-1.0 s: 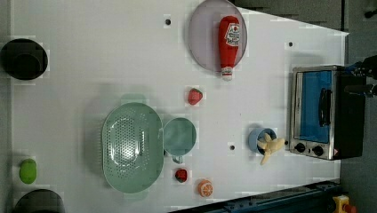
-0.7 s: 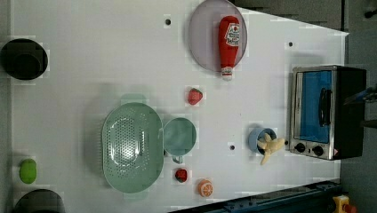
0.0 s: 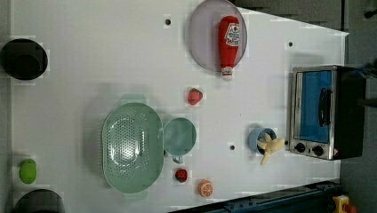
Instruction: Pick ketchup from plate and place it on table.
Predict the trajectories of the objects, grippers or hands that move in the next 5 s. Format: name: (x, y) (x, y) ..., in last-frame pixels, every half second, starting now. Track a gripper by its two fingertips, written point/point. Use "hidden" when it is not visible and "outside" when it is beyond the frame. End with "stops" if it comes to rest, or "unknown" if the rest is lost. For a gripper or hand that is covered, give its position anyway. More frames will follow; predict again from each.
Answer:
red ketchup bottle: (229, 45) (229, 45) (229, 45) (229, 45) (229, 45) (240, 42) (258, 38) (279, 37) (330, 60) (300, 94) (261, 112)
robot gripper: (343, 76)/(358, 102) (278, 69)/(297, 87) (243, 57)/(261, 68) (229, 50)/(243, 55) (218, 53)/(231, 55) (227, 53)/(241, 52) (245, 49)/(260, 46) (267, 48)/(283, 44) (321, 66)/(334, 64) (291, 98)/(305, 96) (254, 117)/(267, 115)

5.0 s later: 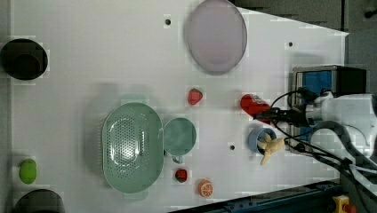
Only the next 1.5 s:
red ketchup bottle: (262, 112) (253, 114) (246, 115) (246, 115)
robot gripper: (253, 117)/(266, 115) (259, 112)/(274, 116) (269, 107)/(288, 117) (347, 94)/(362, 107)

